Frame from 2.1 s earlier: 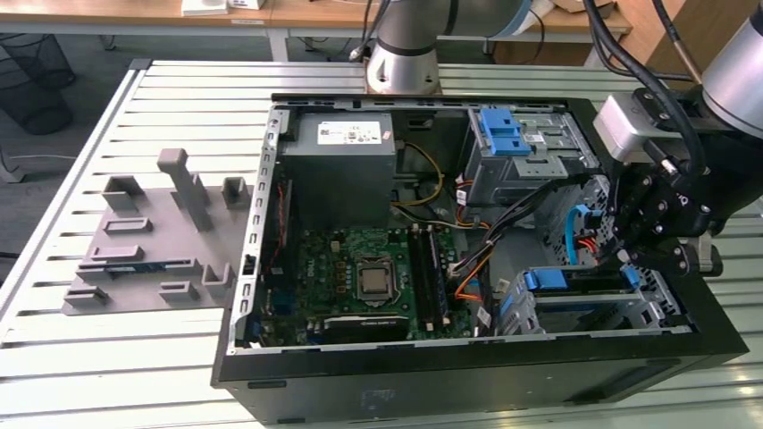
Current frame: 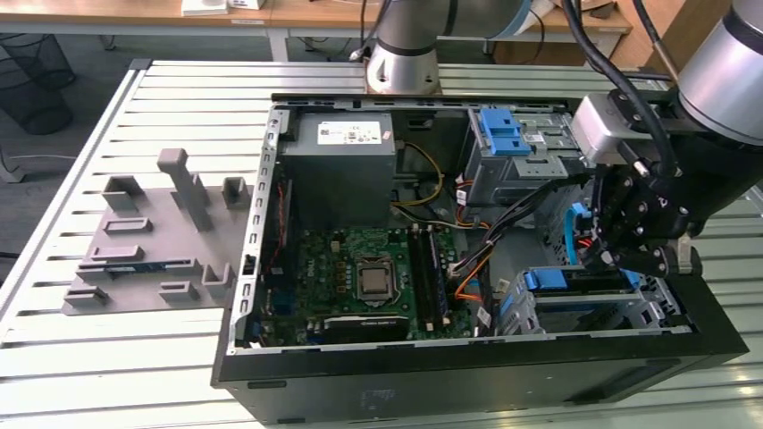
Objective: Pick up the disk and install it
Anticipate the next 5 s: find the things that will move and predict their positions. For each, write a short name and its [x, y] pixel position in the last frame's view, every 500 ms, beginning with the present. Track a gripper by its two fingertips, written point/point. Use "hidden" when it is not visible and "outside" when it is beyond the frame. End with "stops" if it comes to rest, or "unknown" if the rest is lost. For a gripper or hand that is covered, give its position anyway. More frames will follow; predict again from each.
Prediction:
black robot gripper: [582, 267]/[582, 255] [583, 264]/[583, 252] [585, 261]/[585, 250] [587, 258]/[586, 247] [589, 256]/[587, 245] [588, 254]/[587, 243] [586, 252]/[585, 241] [585, 249]/[584, 239] [586, 245]/[585, 235] [586, 241]/[585, 231] [587, 237]/[585, 226]

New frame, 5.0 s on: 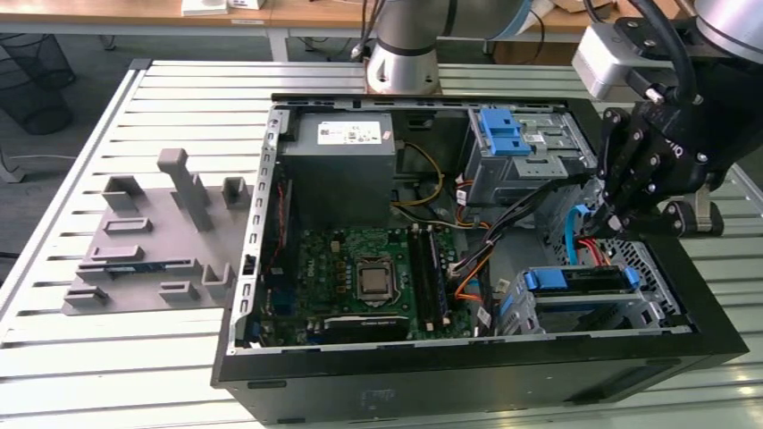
black robot gripper: [587, 237]/[585, 226] [586, 233]/[584, 222] [584, 228]/[583, 217] [583, 223]/[582, 213] [583, 222]/[581, 210] [584, 222]/[581, 207] [585, 223]/[580, 205] [585, 223]/[579, 203] [585, 224]/[579, 202] [585, 228]/[578, 204] [584, 232]/[577, 209]

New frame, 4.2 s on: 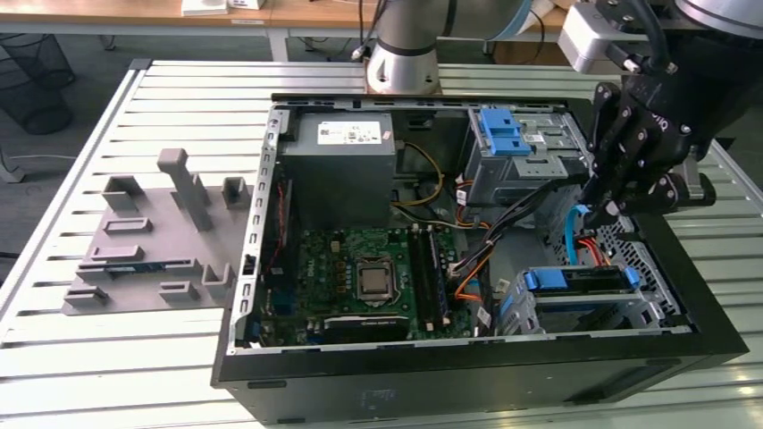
black robot gripper: [585, 224]/[578, 201] [585, 230]/[577, 206] [583, 231]/[578, 211] [581, 229]/[579, 216] [580, 233]/[579, 220] [580, 237]/[579, 225] [579, 242]/[578, 230] [578, 249]/[577, 237] [577, 256]/[576, 244] stops

